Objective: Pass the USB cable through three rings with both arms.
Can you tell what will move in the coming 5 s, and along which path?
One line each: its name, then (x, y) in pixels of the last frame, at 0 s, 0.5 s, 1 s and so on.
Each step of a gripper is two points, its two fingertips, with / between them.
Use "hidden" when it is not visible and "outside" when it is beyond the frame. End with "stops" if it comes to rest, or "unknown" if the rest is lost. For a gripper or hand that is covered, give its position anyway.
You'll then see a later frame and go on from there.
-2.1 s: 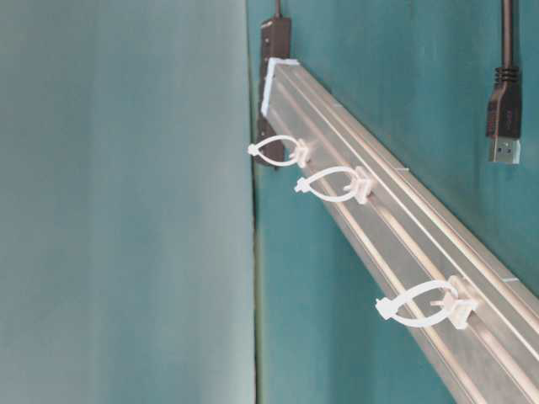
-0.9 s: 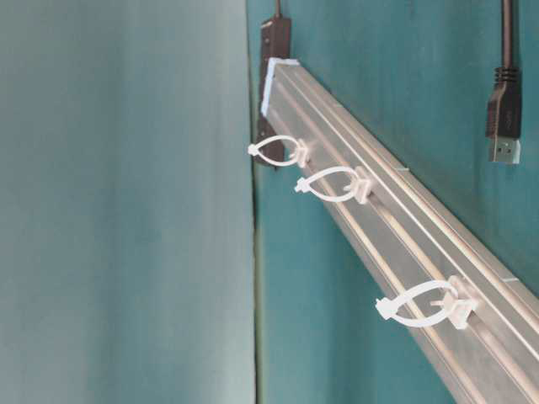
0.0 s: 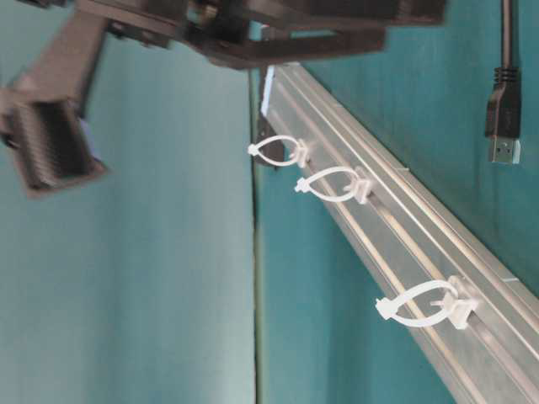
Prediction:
black USB cable: (505, 101) (505, 101) (511, 101) (531, 100) (484, 97) (297, 84) (165, 88) (98, 84) (127, 72) (170, 63) (196, 92)
right gripper: (445, 12)/(385, 40) (537, 12)/(486, 44) (537, 18)/(505, 43) (537, 27)/(537, 38) (498, 25)/(496, 34) (319, 16)/(309, 29) (179, 45)/(173, 56) (105, 59)/(101, 68) (131, 51)/(127, 60) (172, 43)/(168, 52) (195, 73)/(191, 83)

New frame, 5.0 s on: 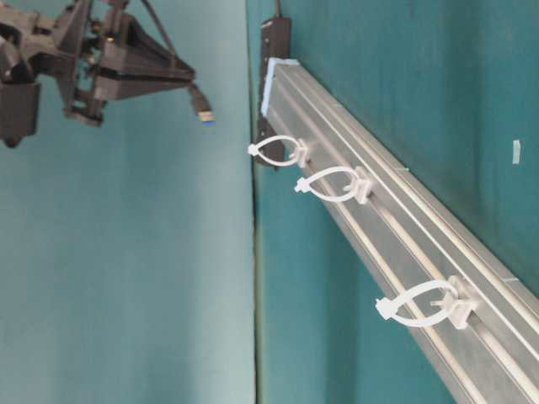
black USB cable: (195, 92) (216, 96) (236, 107) (250, 113) (262, 117) (265, 125) (272, 136) (277, 147) (278, 157) (279, 155) (283, 152)
right gripper: (195, 73)/(190, 83) (216, 79)/(212, 89) (235, 87)/(231, 98) (248, 92)/(245, 103) (261, 99)/(256, 108) (264, 105)/(260, 115) (273, 115)/(268, 125) (278, 124)/(272, 134) (280, 131)/(274, 141) (281, 130)/(275, 140) (284, 127)/(278, 138)
left gripper: outside outside outside outside outside outside outside outside outside (108, 228)/(146, 258) (238, 166)/(254, 209)

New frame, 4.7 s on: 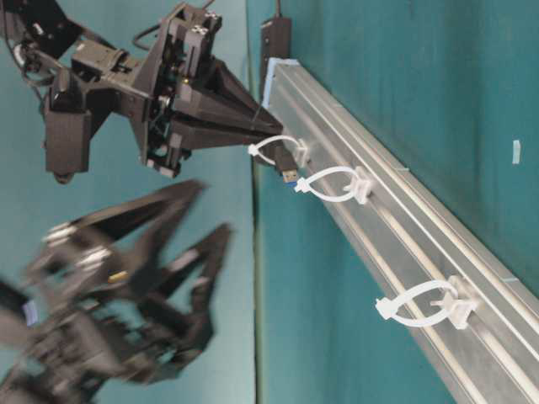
black USB cable: (281, 152) (284, 151) (284, 152) (286, 152) (286, 161) (287, 169) (275, 188) (264, 191) stops
right gripper: (283, 128)/(277, 138) (285, 126)/(279, 137) (285, 127)/(279, 138) (285, 125)/(280, 137) (282, 125)/(269, 148) (279, 125)/(259, 159) (271, 112)/(242, 146) (270, 138)/(229, 170) (277, 150)/(239, 178) (284, 158)/(255, 180) (275, 171)/(266, 178)
left gripper: (200, 183)/(228, 226) (268, 151)/(274, 195) (297, 138)/(297, 187) (295, 154)/(299, 167) (296, 165)/(302, 179) (298, 175)/(306, 190) (286, 202)/(295, 214) (273, 202)/(281, 217) stops

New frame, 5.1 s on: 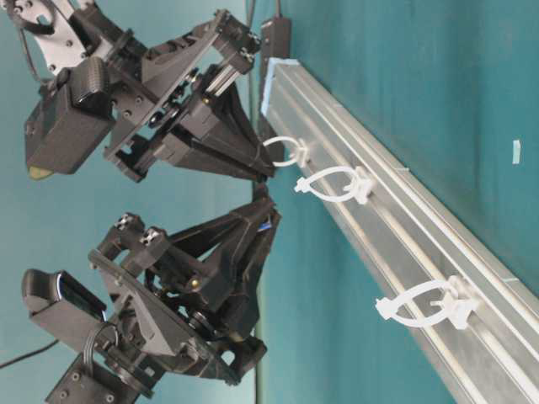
black USB cable: (262, 190) (259, 194) (279, 177) (292, 170) (304, 163) (315, 158) (319, 159) (323, 160) (328, 178) (329, 197) (331, 199)
right gripper: (275, 171)/(266, 178) (275, 171)/(267, 178) (285, 156)/(277, 162) (295, 150)/(288, 158) (306, 144)/(298, 153) (315, 140)/(307, 149) (318, 141)/(310, 150) (321, 141)/(314, 151) (328, 155)/(320, 165) (329, 170)/(318, 181) (333, 169)/(322, 180)
left gripper: (269, 199)/(279, 215) (243, 184)/(266, 221) (229, 219)/(263, 270) (192, 272)/(232, 312) (155, 326)/(200, 355) (124, 369)/(175, 389) (120, 372)/(171, 392) (115, 376)/(168, 394) (111, 375)/(165, 392) (132, 373)/(185, 390) (171, 316)/(219, 341)

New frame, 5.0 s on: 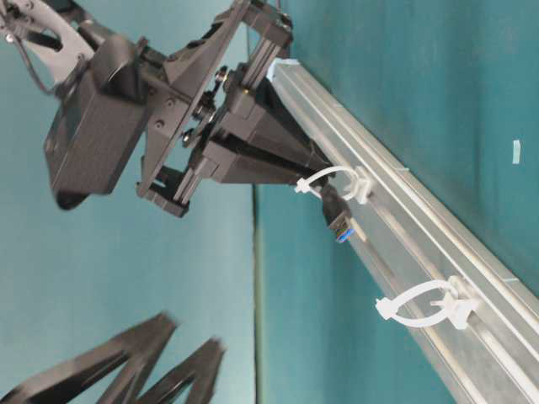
black USB cable: (331, 199) (328, 199) (328, 199) (330, 199) (331, 200) (333, 210) (334, 226) (329, 242) (320, 249) stops
right gripper: (333, 169)/(322, 180) (332, 167)/(322, 180) (332, 167)/(322, 180) (332, 167)/(322, 180) (332, 169)/(321, 181) (320, 165)/(300, 183) (302, 157)/(267, 187) (302, 152)/(261, 192) (310, 157)/(266, 201) (323, 194)/(296, 219) (329, 217)/(313, 229)
left gripper: (169, 317)/(218, 342) (265, 238)/(297, 274) (329, 189)/(344, 235) (337, 195)/(347, 222) (343, 199)/(350, 217) (345, 213)/(353, 230) (347, 235)/(356, 251) (342, 255)/(352, 270) (332, 262)/(342, 278) stops

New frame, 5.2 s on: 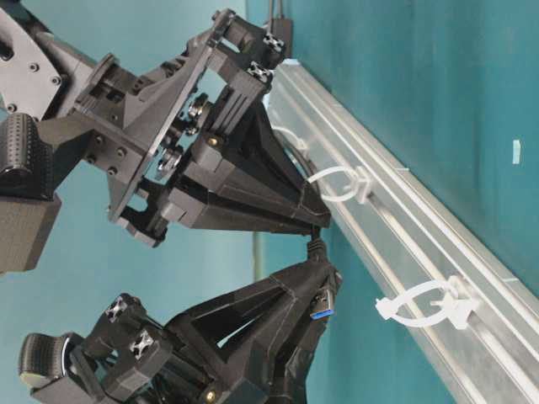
black USB cable: (317, 250) (320, 249) (323, 248) (327, 247) (345, 236) (373, 240) (392, 254) (407, 273) (419, 303) (425, 333) (427, 327)
right gripper: (329, 220)/(314, 231) (332, 218)/(318, 229) (336, 216)/(322, 227) (339, 214)/(325, 225) (349, 204)/(337, 215) (368, 206)/(358, 219) (384, 221)/(374, 233) (398, 237)/(386, 249) (409, 259)/(396, 272) (418, 284)/(404, 299) (420, 279)/(407, 293)
left gripper: (329, 263)/(339, 278) (317, 261)/(341, 288) (304, 259)/(343, 299) (289, 262)/(341, 312) (233, 341)/(285, 373) outside outside outside outside outside outside

